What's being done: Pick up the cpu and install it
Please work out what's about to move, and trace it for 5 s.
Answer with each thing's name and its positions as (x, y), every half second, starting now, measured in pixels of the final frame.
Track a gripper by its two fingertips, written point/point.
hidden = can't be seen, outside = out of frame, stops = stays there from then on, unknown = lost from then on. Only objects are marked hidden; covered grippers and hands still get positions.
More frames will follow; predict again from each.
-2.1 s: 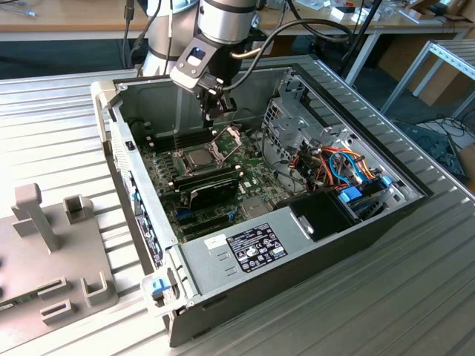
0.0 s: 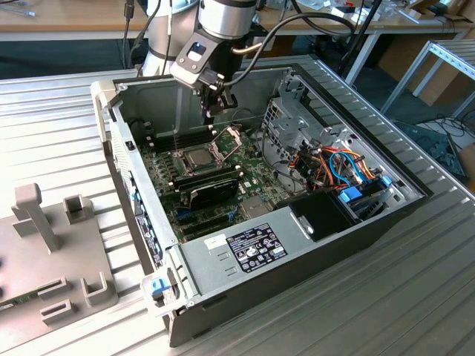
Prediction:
gripper: (208, 121)/(208, 121) (208, 121)/(208, 120) (208, 120)/(208, 120) (212, 120)/(212, 120) (216, 119)/(216, 119) (218, 119)/(218, 118) (218, 119)/(218, 118) (218, 118)/(218, 118) (221, 118)/(221, 118) stops

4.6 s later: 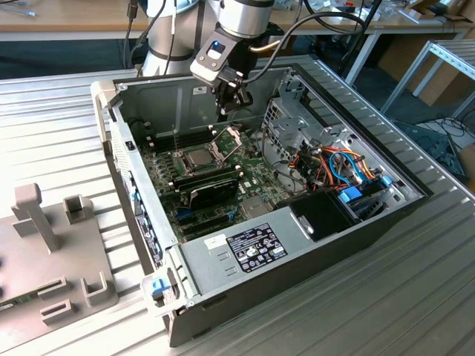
gripper: (222, 118)/(222, 118) (224, 118)/(223, 117) (229, 117)/(229, 116) (235, 116)/(235, 115) (235, 116)/(235, 115) (235, 116)/(235, 115) (237, 115)/(237, 115) (240, 115)/(240, 115) (242, 115)/(242, 115) stops

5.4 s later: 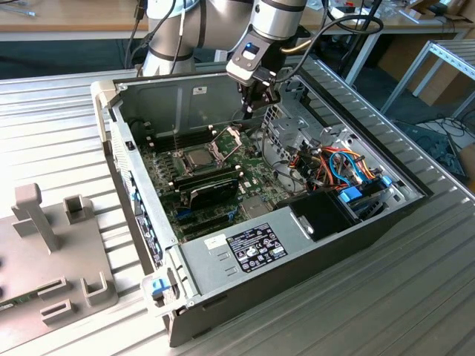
gripper: (247, 115)/(247, 115) (248, 115)/(248, 114) (248, 115)/(248, 114) (249, 115)/(249, 115) (250, 118)/(249, 117) (250, 118)/(249, 118) (249, 118)/(249, 118) (249, 118)/(249, 118) (247, 130)/(247, 130) stops

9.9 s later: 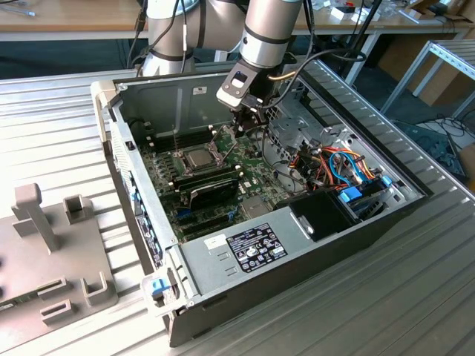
metal CPU socket retention frame: (223, 142) (223, 142) (223, 142) (222, 142) (220, 142) (218, 142) (210, 148) (199, 157) stops
gripper: (239, 133)/(239, 132) (239, 133)/(239, 132) (239, 133)/(239, 132) (237, 133)/(237, 133) (234, 134)/(234, 133) (230, 135)/(230, 134) (226, 136)/(226, 135) (221, 137)/(220, 137) stops

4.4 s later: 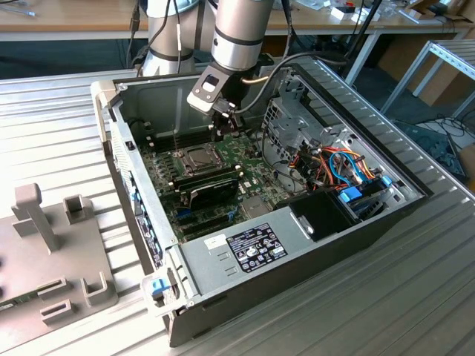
gripper: (219, 137)/(219, 137) (219, 137)/(219, 137) (219, 137)/(218, 137) (215, 138)/(215, 138) (211, 139)/(210, 139) (205, 141)/(205, 141) (203, 141)/(203, 141) (203, 141)/(203, 141) (203, 140)/(203, 140) stops

